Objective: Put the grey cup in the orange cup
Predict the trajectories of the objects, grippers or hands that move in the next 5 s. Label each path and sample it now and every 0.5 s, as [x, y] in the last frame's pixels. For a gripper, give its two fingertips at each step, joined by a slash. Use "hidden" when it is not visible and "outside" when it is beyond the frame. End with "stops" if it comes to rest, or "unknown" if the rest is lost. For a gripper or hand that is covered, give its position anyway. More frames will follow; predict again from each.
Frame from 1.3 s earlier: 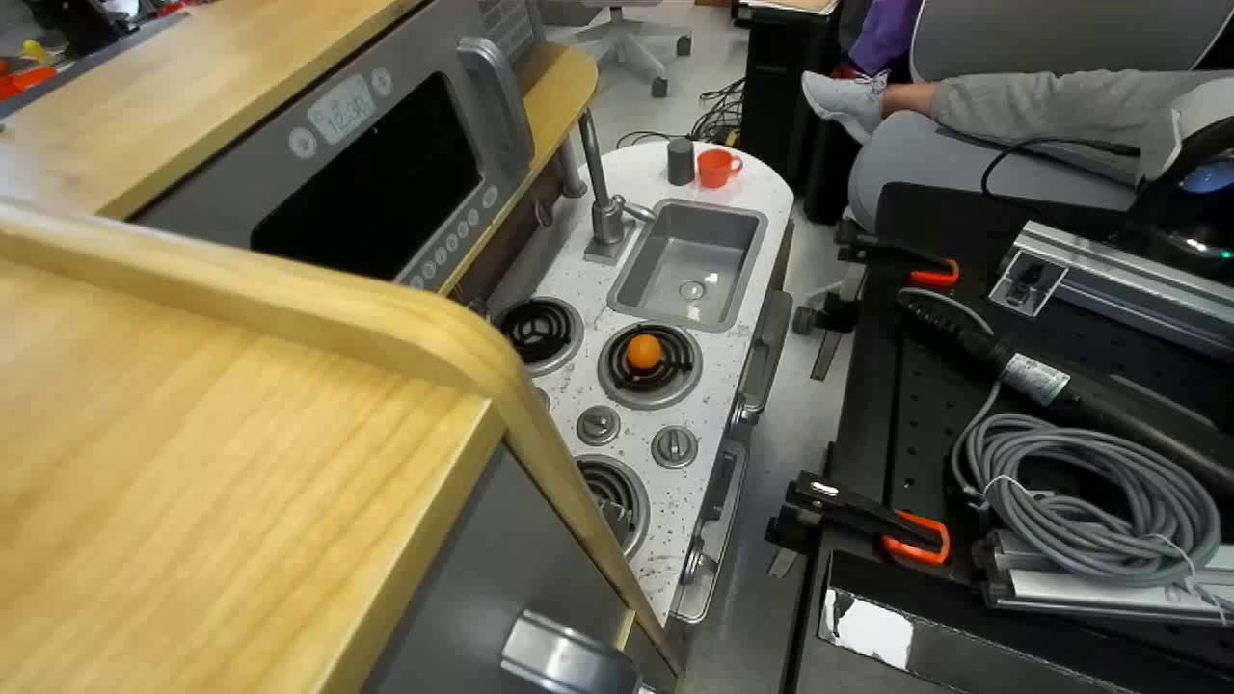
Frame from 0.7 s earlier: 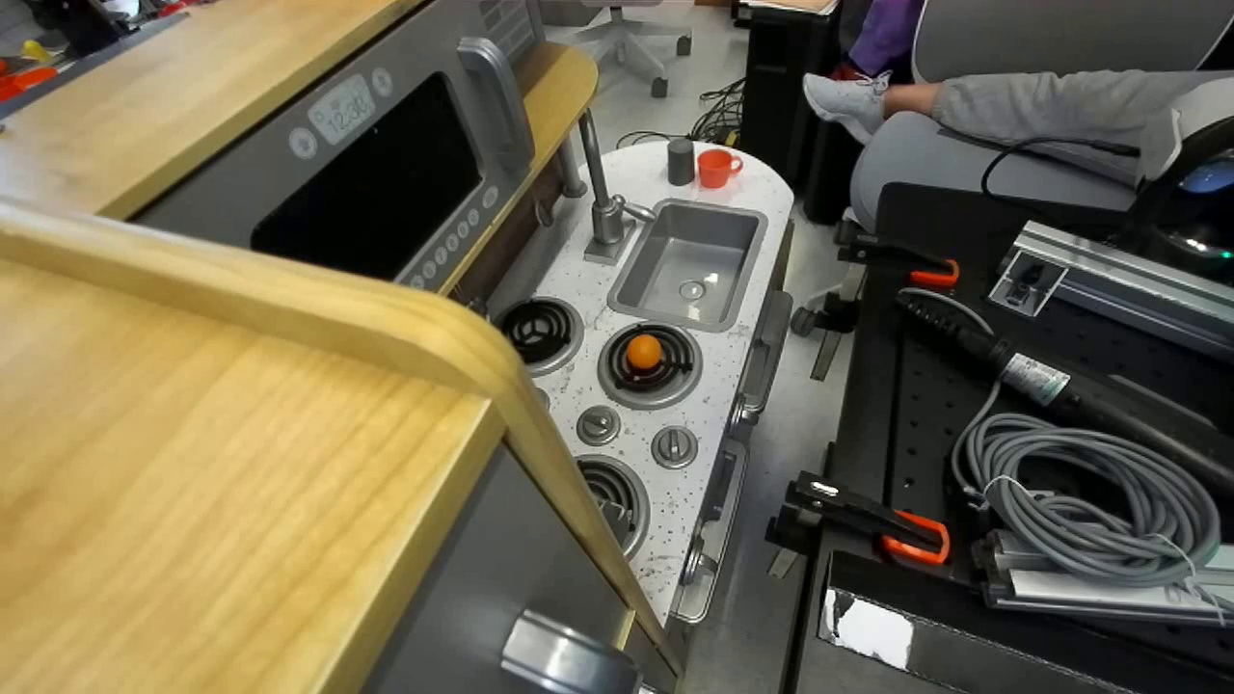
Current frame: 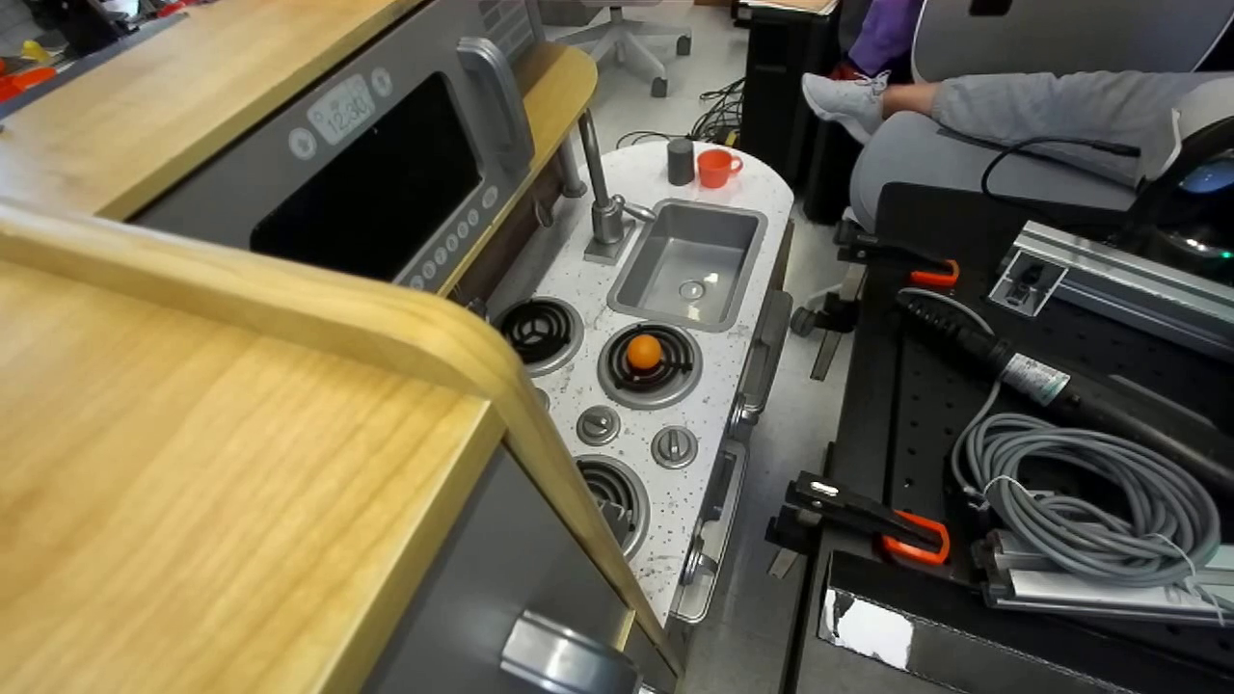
grey cup: [681, 162] [681, 162] [681, 162] [681, 162] [681, 162] [681, 162] [681, 162] [681, 162] [683, 157] [691, 139] [699, 122]
gripper: outside/[990, 7] [947, 36]/[943, 79] [892, 77]/[872, 115] [821, 72]/[793, 110] [768, 82]/[738, 117] [726, 88]/[697, 122] [697, 107]/[677, 143] [695, 129]/[679, 166] [690, 145]/[678, 174] [682, 144]/[675, 162] [699, 120]/[691, 138]

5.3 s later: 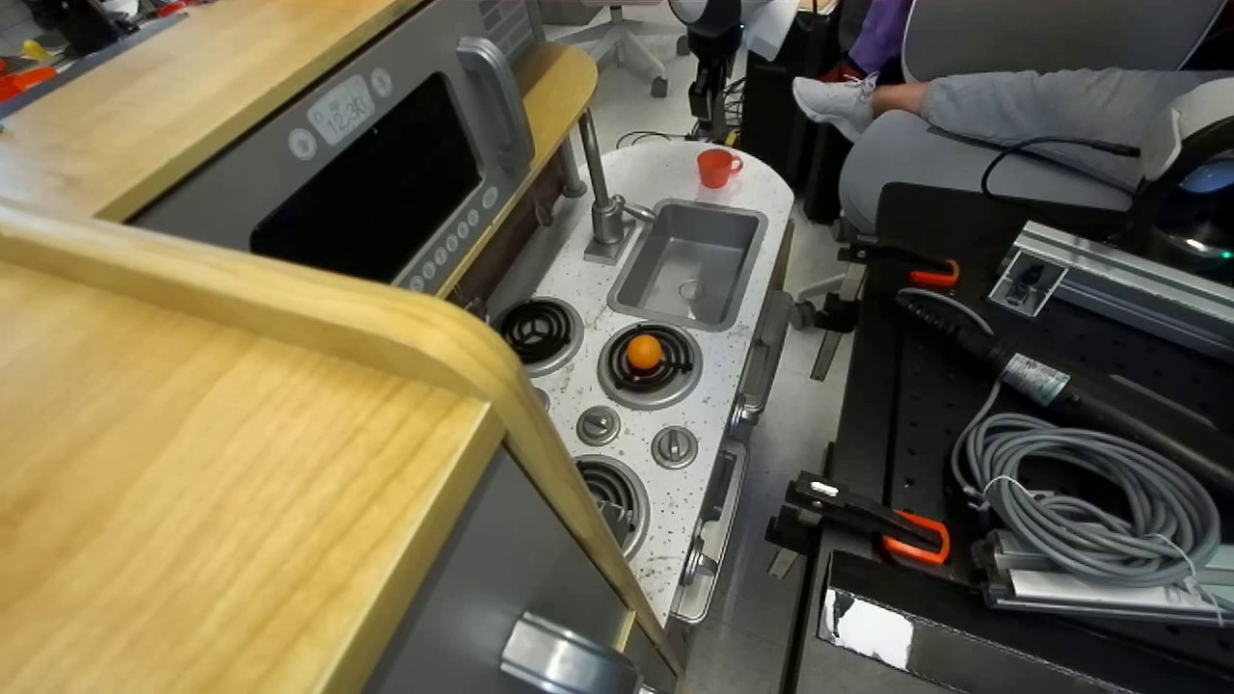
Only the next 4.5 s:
grey cup: [704, 110] [720, 120] [728, 139] [721, 142] [721, 141] [717, 145] [712, 156] stops
gripper: [714, 108]/[707, 126] [732, 117]/[723, 133] [738, 137]/[729, 153] [723, 134]/[715, 150] [727, 136]/[718, 152] [726, 135]/[715, 155] [743, 123]/[724, 155] [794, 98]/[774, 128] [838, 56]/[819, 91] [840, 37]/[822, 74]

